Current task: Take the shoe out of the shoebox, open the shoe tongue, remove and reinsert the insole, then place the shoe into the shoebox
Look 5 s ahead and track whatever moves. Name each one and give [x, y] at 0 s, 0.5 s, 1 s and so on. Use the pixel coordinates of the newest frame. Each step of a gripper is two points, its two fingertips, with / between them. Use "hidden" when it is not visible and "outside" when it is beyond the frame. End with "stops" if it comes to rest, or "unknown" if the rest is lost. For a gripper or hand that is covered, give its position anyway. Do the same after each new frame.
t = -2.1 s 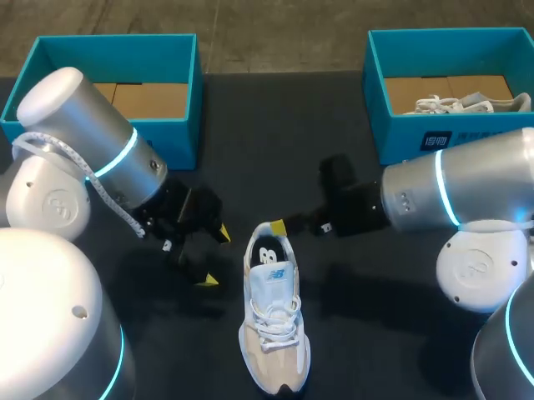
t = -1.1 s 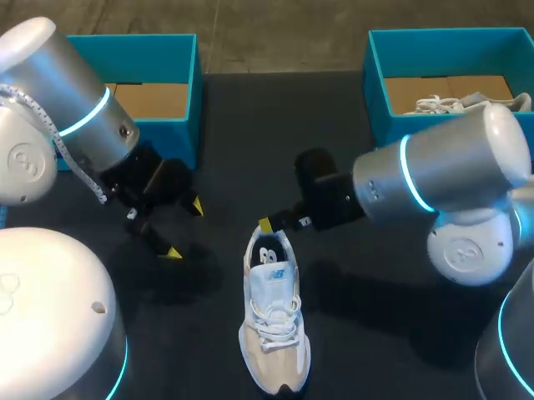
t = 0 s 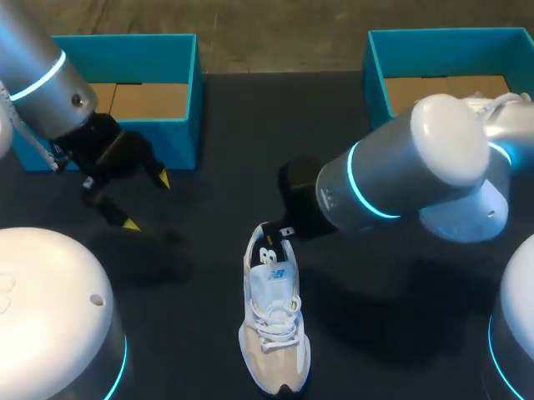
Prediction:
robot's left gripper: [163, 190]/[138, 227] [161, 185]/[136, 223] [151, 176]/[126, 214] [145, 173]/[119, 211] stops
robot's right gripper: [269, 239]/[269, 239] [266, 240]/[266, 240] [263, 241]/[263, 241] [260, 247]/[260, 247] [255, 252]/[255, 252] [253, 256]/[253, 256] [255, 260]/[255, 260] [263, 249]/[263, 249] [270, 249]/[270, 249] [262, 254]/[262, 254] [265, 255]/[265, 255]

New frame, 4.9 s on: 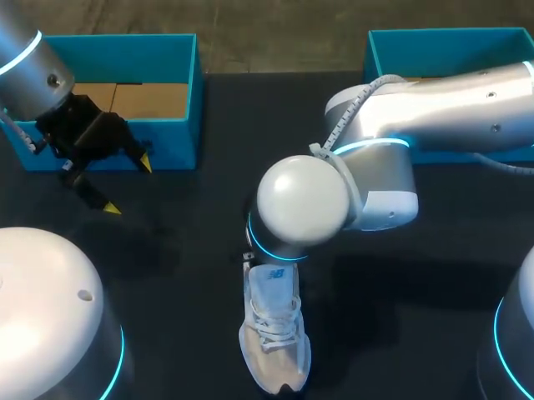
robot's right gripper: [263, 253]/[263, 253] [269, 258]/[269, 258] [282, 253]/[282, 253] [272, 262]/[272, 262] [268, 252]/[268, 252] [270, 263]/[274, 263] [260, 270]/[276, 267] [248, 274]/[288, 267] [246, 284]/[294, 276] [242, 295]/[291, 284] [250, 308]/[292, 296]

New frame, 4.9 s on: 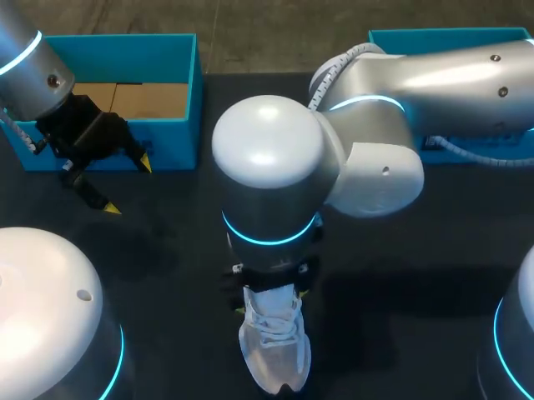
robot's left gripper: [145, 174]/[119, 211] [145, 174]/[119, 211] [145, 174]/[119, 211] [145, 174]/[119, 211] [145, 174]/[119, 211] [145, 174]/[119, 211] [145, 174]/[119, 211] [145, 174]/[119, 211] [145, 173]/[118, 210] [143, 165]/[119, 201] [131, 155]/[124, 190]
robot's right gripper: [245, 308]/[294, 295] [265, 300]/[284, 294] [270, 289]/[287, 285] [268, 288]/[282, 284] [265, 287]/[281, 283] [260, 278]/[277, 273] [251, 270]/[284, 246] [253, 272]/[276, 229] [265, 263]/[276, 218] [265, 249]/[271, 206] [263, 246]/[265, 203]

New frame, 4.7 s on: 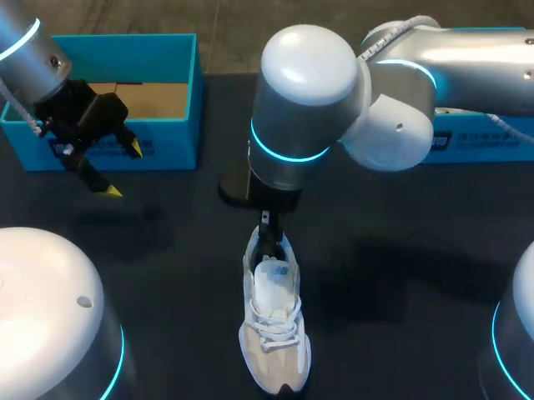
white and beige sneaker: [275, 310] [275, 310] [275, 310] [275, 311] [275, 311] [276, 302] [281, 288] [285, 263] [285, 256] [310, 212] [319, 189]
robot's left gripper: [137, 159]/[119, 194] [119, 154]/[118, 187] [116, 154]/[118, 185] [91, 148]/[104, 170] [81, 148]/[97, 167] [82, 154]/[101, 170] [62, 153]/[90, 161] [41, 143]/[72, 150] [34, 144]/[69, 145] [6, 131]/[50, 127] [0, 130]/[46, 125]
robot's right gripper: [264, 248]/[268, 205] [262, 246]/[263, 204] [265, 242]/[262, 201] [267, 246]/[264, 207] [266, 247]/[265, 222] [271, 243]/[271, 238] [277, 217]/[277, 212] [279, 187]/[279, 182] [283, 187]/[282, 181] [305, 135]/[304, 130] [312, 121]/[311, 116]

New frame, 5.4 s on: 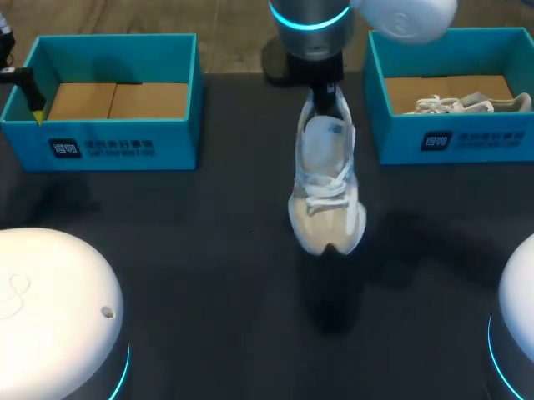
white and beige sneaker: [326, 174] [353, 152] [370, 127] [401, 83] [412, 68] [430, 52] [445, 48] [455, 48] [464, 45] [484, 33] [476, 31]
robot's right gripper: [327, 103]/[326, 97] [345, 82]/[344, 77] [364, 58]/[363, 53] [387, 19]/[387, 14] [388, 17]/[387, 12] outside [438, 4]/outside [450, 2]/outside outside outside outside

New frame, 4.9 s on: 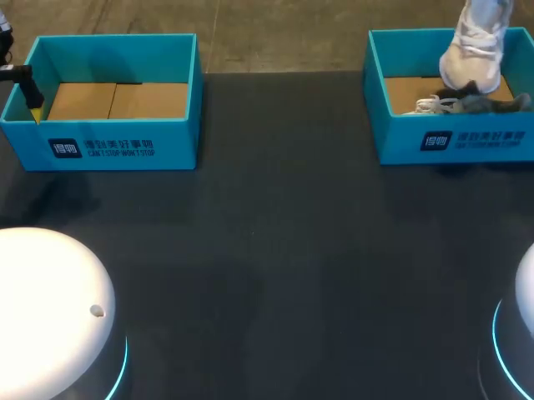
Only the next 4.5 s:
white and beige sneaker: [479, 31] [465, 29] [458, 28] [456, 26] [457, 26] [449, 40] [451, 44] [456, 46] [461, 48] [463, 54]
robot's right gripper: outside outside outside [521, 6]/[526, 4] [523, 13]/[528, 11] [514, 29]/[519, 27] [509, 37]/[514, 35] [521, 36]/[526, 34] [526, 36]/[531, 34] [531, 44]/outside

